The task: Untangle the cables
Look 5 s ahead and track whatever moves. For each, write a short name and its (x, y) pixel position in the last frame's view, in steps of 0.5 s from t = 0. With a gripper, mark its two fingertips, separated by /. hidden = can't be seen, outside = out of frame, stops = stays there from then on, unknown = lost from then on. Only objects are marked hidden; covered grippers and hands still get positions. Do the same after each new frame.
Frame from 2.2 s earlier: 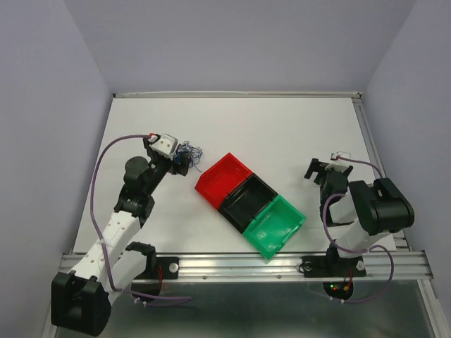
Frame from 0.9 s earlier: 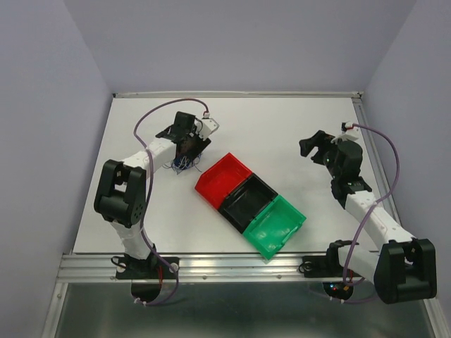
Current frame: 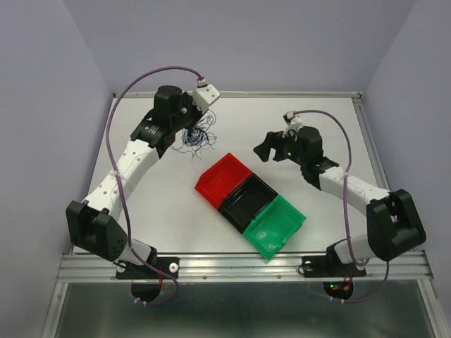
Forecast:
tangled cable bundle: (197, 134) (228, 130) (234, 128) (238, 127) (242, 129) (256, 129) (256, 132) (237, 138) (239, 138) (240, 138) (243, 139)
thin blue wire: (198, 132) (230, 127) (237, 123) (240, 122) (244, 123) (240, 115) (228, 112) (222, 120) (229, 124) (231, 125) (239, 109)
thin blue wire: (197, 134) (228, 130) (234, 128) (238, 127) (242, 129) (256, 129) (256, 132) (237, 138) (239, 138) (240, 138) (243, 139)
flat black cable: (195, 134) (228, 131) (234, 128) (238, 127) (242, 129) (255, 128) (255, 133) (237, 143) (240, 144) stops
robot's left gripper: (200, 112)/(200, 112) (236, 109)/(236, 109) (241, 105)/(241, 105) (242, 103)/(242, 103) (250, 112)/(250, 112) (204, 88)/(204, 88) (188, 84)/(188, 84) (220, 94)/(220, 94) (225, 104)/(225, 104) (225, 106)/(225, 106) (194, 83)/(215, 97)
robot's right gripper: (256, 149)/(271, 145) (242, 135)/(252, 130) (255, 130)/(256, 129) (244, 141)/(255, 133) (248, 139)/(248, 139) (284, 126)/(284, 126) (312, 129)/(312, 129) (272, 127)/(287, 127) (241, 119)/(252, 109) (230, 116)/(230, 116) (249, 84)/(249, 84)

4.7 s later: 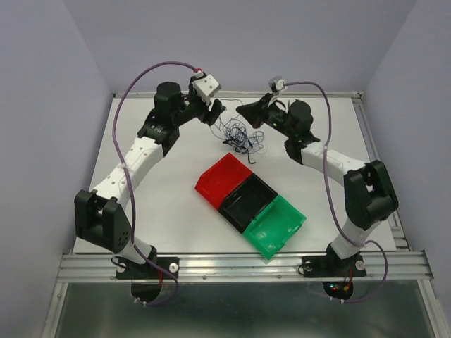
tangled cable bundle: (240, 138) (245, 140) (249, 141) (252, 142) (251, 140) (249, 138) stops
thin blue wire: (233, 124) (243, 98) (247, 74) (250, 60) (255, 57) (238, 64) (219, 102) (218, 129) (216, 156) (218, 167) (221, 174)
thin blue wire: (240, 138) (245, 140) (249, 141) (252, 142) (251, 140) (249, 138) stops
flat black cable: (240, 144) (245, 146) (248, 147) stops
robot's left gripper: (212, 93)/(225, 107) (204, 85)/(222, 101) (233, 106)/(244, 122) (254, 112)/(257, 116) (250, 108)/(250, 108) (221, 17)/(221, 17) (211, 36)/(211, 36) (211, 80)/(211, 80) (216, 121)/(216, 121) (216, 136)/(216, 136) (215, 144)/(215, 144)
robot's right gripper: (237, 107)/(237, 107) (252, 64)/(252, 64) (255, 26)/(255, 26) (257, 15)/(257, 15) (277, 26)/(277, 26) (273, 80)/(273, 80) (245, 97)/(245, 97) (242, 127)/(242, 127) (231, 153)/(231, 153) (231, 170)/(233, 168) (232, 153)/(243, 146)

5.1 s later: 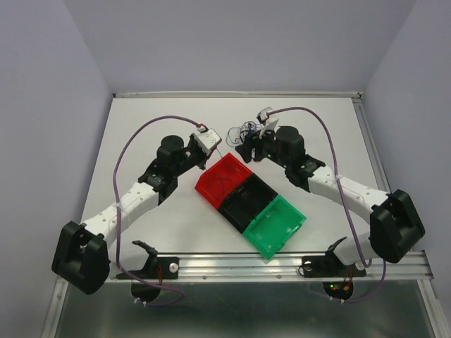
tangled cable bundle: (247, 137) (247, 137) (247, 137) (247, 137) (247, 137) (247, 137) (247, 137) (247, 137) (247, 139) (252, 143) (265, 149)
thin blue wire: (247, 137) (247, 137) (247, 137) (247, 137) (247, 137) (247, 137) (247, 137) (247, 137) (247, 139) (252, 143) (265, 149)
flat black cable: (249, 144) (249, 144) (249, 144) (249, 144) (249, 144) (249, 144) (249, 144) (249, 144) (249, 144) (252, 147) (264, 152)
robot's left gripper: (216, 146)/(216, 146) (218, 159)/(218, 159) (217, 162)/(217, 162) (221, 164)/(221, 164) (227, 171)/(227, 171) (224, 170)/(227, 176) (212, 151)/(221, 163) (213, 153)/(219, 162) (200, 137)/(211, 147) (199, 116)/(213, 128) (205, 126)/(216, 137)
robot's right gripper: (234, 148)/(247, 141) (232, 157)/(241, 148) (228, 178)/(233, 169) (227, 173)/(227, 173) (226, 171)/(226, 171) (229, 173)/(229, 173) (229, 173)/(229, 173) (227, 176)/(234, 167) (235, 134)/(253, 128) (241, 127)/(253, 125) (266, 130)/(266, 130)

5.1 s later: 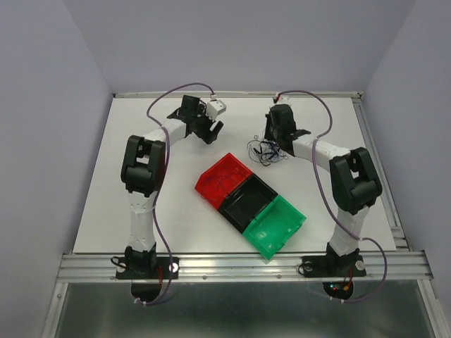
tangled cable bundle: (268, 150) (269, 151) (268, 125) (269, 119) (267, 117) (271, 112) (273, 109) (270, 111) (270, 108) (276, 106) (295, 114)
thin blue wire: (268, 150) (269, 151) (268, 129) (271, 126) (269, 126) (272, 122) (274, 120) (271, 120) (271, 118) (270, 120) (264, 128)
flat black cable: (266, 153) (266, 155) (262, 131) (265, 131) (263, 131) (266, 125) (266, 121) (266, 121) (266, 119) (268, 117) (272, 122)
robot's left gripper: (206, 128)/(217, 139) (213, 131)/(223, 143) (213, 110)/(224, 124) (225, 93)/(235, 110) (240, 103)/(248, 120) (224, 113)/(235, 126) (261, 130)/(270, 146) (270, 130)/(279, 145) (267, 128)/(274, 136) (266, 142)/(266, 142) (240, 128)/(240, 128)
robot's right gripper: (269, 130)/(269, 130) (271, 130)/(271, 130) (265, 100)/(265, 100) (263, 86)/(263, 86) (258, 91)/(258, 91) (273, 82)/(273, 82) (276, 81)/(276, 81) (268, 85)/(268, 85) (268, 81)/(268, 81) (287, 81)/(287, 81) (325, 98)/(325, 98)

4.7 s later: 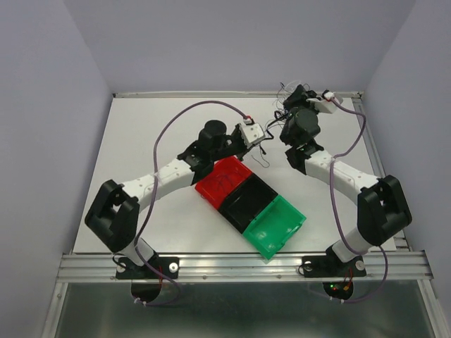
tangled cable bundle: (290, 108) (299, 120) (304, 131) (261, 144) (233, 151) (234, 154) (234, 154) (235, 153) (246, 151) (269, 135) (283, 132)
thin blue wire: (273, 132) (256, 124) (228, 110) (205, 113) (200, 123) (201, 130) (199, 130) (194, 121) (190, 116) (192, 110) (190, 104)
flat black cable: (276, 123) (268, 122) (258, 118) (229, 128) (213, 139) (215, 142) (215, 141) (213, 134) (242, 133) (270, 110) (310, 109)
robot's left gripper: (260, 141)/(260, 141) (224, 110)/(224, 110) (183, 81)/(183, 81) (172, 74)/(172, 74) (186, 85)/(186, 85) (190, 93)/(190, 93) (189, 93)/(189, 93) (165, 79)/(165, 79) (121, 74)/(121, 74) (135, 76)/(135, 76) (116, 82)/(116, 82)
robot's right gripper: (303, 85)/(303, 85) (333, 103)/(333, 103) (339, 119)/(339, 119) (331, 116)/(343, 128) (254, 130)/(266, 122) (221, 132)/(226, 118) (204, 144)/(206, 130) (209, 137)/(209, 137) (268, 110)/(268, 110) (268, 98)/(268, 98) (347, 56)/(347, 56)

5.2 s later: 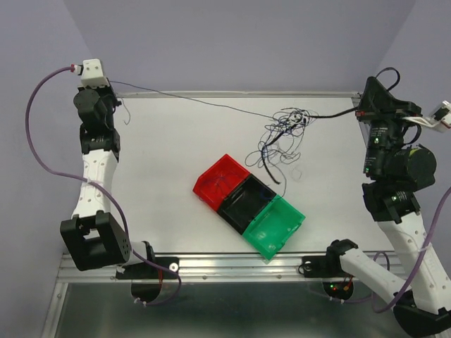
tangled cable bundle: (284, 137) (262, 152) (263, 166) (261, 161) (258, 162) (255, 159) (247, 148) (237, 133) (229, 125) (226, 125) (224, 124)
thin blue wire: (187, 102) (155, 109) (164, 116) (181, 113) (185, 106) (187, 96) (198, 90) (220, 94) (229, 95) (230, 94) (234, 94)
flat black cable: (326, 118) (331, 133) (314, 142) (276, 161) (272, 160) (266, 158) (256, 154) (250, 150) (244, 148) (242, 148) (240, 148)
robot's left gripper: (105, 83)/(105, 83) (73, 70)/(73, 70) (87, 76)/(87, 76) (124, 59)/(124, 59) (148, 49)/(148, 49) (145, 41)/(145, 41) (188, 69)/(188, 69) (225, 93)/(225, 93) (228, 94)/(228, 94) (231, 93)/(234, 98) (231, 94)/(231, 94)
robot's right gripper: (370, 74)/(370, 74) (386, 100)/(386, 100) (359, 96)/(359, 96) (291, 125)/(312, 128) (227, 148)/(238, 133) (219, 139)/(219, 139) (221, 100)/(221, 100) (223, 75)/(223, 75) (222, 77)/(222, 77) (218, 79)/(218, 79) (219, 83)/(230, 78)

